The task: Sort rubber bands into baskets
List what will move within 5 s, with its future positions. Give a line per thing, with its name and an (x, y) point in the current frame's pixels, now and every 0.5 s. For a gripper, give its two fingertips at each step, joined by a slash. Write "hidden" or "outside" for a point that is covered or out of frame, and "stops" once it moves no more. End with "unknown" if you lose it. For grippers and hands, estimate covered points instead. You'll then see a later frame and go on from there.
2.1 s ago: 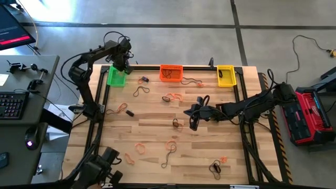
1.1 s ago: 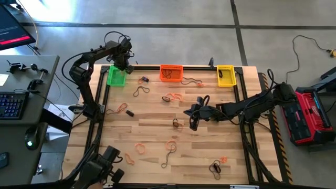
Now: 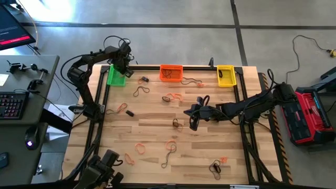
coiled black rubber band: (130, 113) (130, 113) (130, 113) hidden hidden hidden hidden hidden (161, 115) (168, 110) (170, 108)
robot's left gripper: (121, 71)/(123, 73) (123, 62)/(125, 63) (136, 78)/(136, 80) (139, 96)/(139, 98) (139, 106)/(139, 108) (134, 110)/(133, 114) (132, 111)/(131, 115) (132, 117)/(132, 119) (157, 118)/(157, 118) (169, 109)/(169, 109) (170, 109)/(170, 109)
robot's right gripper: (184, 112)/(184, 112) (184, 112)/(184, 112) (184, 112)/(184, 112) (184, 112)/(184, 112) (183, 112)/(183, 112) (183, 112)/(183, 112) (183, 112)/(183, 112) (183, 112)/(183, 112) (183, 112)/(183, 112) (176, 117)/(176, 113) (170, 115)/(172, 108)

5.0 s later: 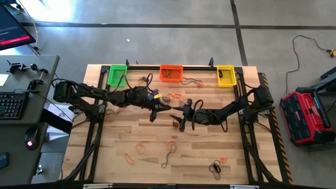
coiled black rubber band: (170, 108) (173, 112) (174, 112) (175, 113) (176, 109) (178, 103) hidden hidden hidden hidden hidden
robot's left gripper: (170, 109)/(170, 109) (172, 112)/(172, 112) (174, 112)/(174, 112) (173, 109)/(172, 112) (170, 108)/(170, 113) (165, 108)/(165, 109) (163, 108)/(163, 108) stops
robot's right gripper: (170, 115)/(172, 108) (169, 116)/(170, 109) (169, 114)/(170, 111) (169, 112)/(169, 112) (169, 112)/(169, 112) (177, 103)/(177, 103) (208, 79)/(208, 79) (222, 76)/(222, 76) (222, 77)/(222, 77) (222, 80)/(222, 80) (221, 82)/(221, 82)

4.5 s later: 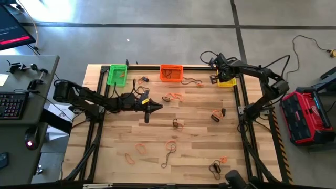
robot's right gripper: (222, 80)/(222, 80) (221, 82)/(221, 82) (221, 82)/(221, 82) (220, 82)/(223, 82) (220, 81)/(223, 81) (221, 78)/(224, 78) (220, 75)/(223, 75) (218, 78)/(218, 78) (223, 74)/(223, 74) (218, 73)/(218, 72) (216, 73)/(216, 73)

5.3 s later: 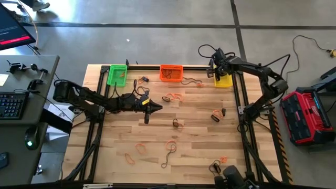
robot's right gripper: (218, 74)/(218, 74) (219, 76)/(219, 76) (222, 73)/(222, 73) (212, 76)/(212, 76) (201, 93)/(201, 93) (200, 120)/(200, 119) (209, 141)/(209, 139) (222, 160)/(223, 154) (224, 164)/(225, 158) (225, 163)/(225, 158) (224, 160)/(224, 160)

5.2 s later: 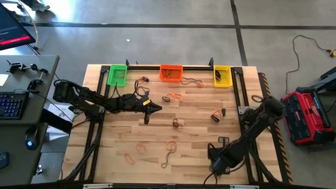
orange rubber band: hidden hidden (184, 120) (180, 115) (175, 110) (172, 107) (171, 106) (169, 105) (165, 101) hidden hidden
robot's left gripper: (162, 108)/(162, 109) (162, 110)/(162, 111) (164, 112)/(164, 113) (165, 111)/(166, 115) (170, 109)/(171, 113) (171, 106)/(172, 110) (172, 109)/(172, 109) (168, 107)/(168, 107) (166, 104)/(166, 104) (150, 88)/(150, 88) (131, 79)/(131, 79)
robot's right gripper: (220, 156)/(220, 155) (206, 134)/(206, 134) (185, 118)/(185, 118) (175, 108)/(175, 108) (174, 108)/(174, 108) (173, 107)/(173, 107) (173, 107)/(173, 107) (174, 107)/(174, 107) (173, 109)/(175, 105) (175, 108)/(176, 106) (176, 105)/(176, 105)

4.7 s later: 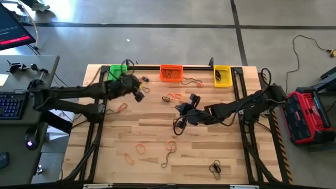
robot's left gripper: (141, 82)/(141, 82) (124, 77)/(124, 77) (120, 76)/(120, 76) (123, 78)/(123, 78) (121, 79)/(121, 79) (122, 81)/(122, 81) (118, 77)/(120, 79) (119, 72)/(120, 73) (140, 77)/(140, 77) (147, 82)/(148, 84) (146, 80)/(147, 84)

